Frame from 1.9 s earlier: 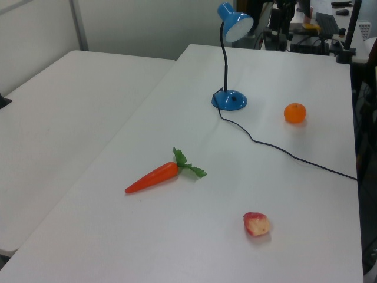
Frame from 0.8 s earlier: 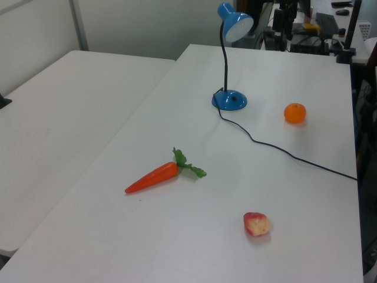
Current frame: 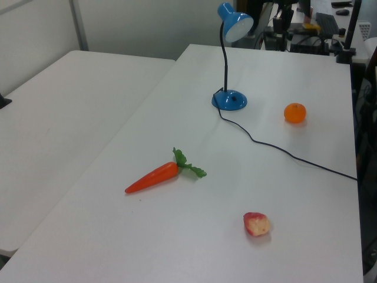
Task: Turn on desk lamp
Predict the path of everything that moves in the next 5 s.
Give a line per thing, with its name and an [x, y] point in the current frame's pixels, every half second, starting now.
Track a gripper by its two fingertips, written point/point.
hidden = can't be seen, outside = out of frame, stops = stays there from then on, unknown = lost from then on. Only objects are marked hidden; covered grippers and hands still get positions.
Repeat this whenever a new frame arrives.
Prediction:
gripper: [280, 44]/[280, 44] [268, 44]/[267, 45] [256, 58]/[255, 59] [248, 72]/[246, 72] [238, 87]/[237, 87] [237, 91]/[236, 91] [234, 93]/[233, 93] [233, 93]/[232, 93] [231, 95]/[230, 95] stops

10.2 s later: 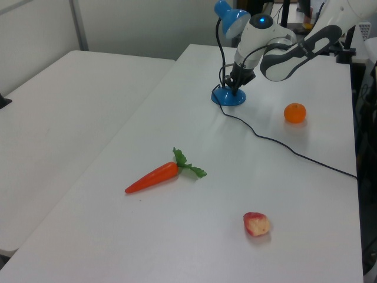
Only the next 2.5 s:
gripper: [235, 91]/[234, 91] [233, 91]/[233, 91] [232, 91]/[231, 91] [236, 82]/[235, 82] [259, 78]/[258, 79] [285, 62]/[278, 69]

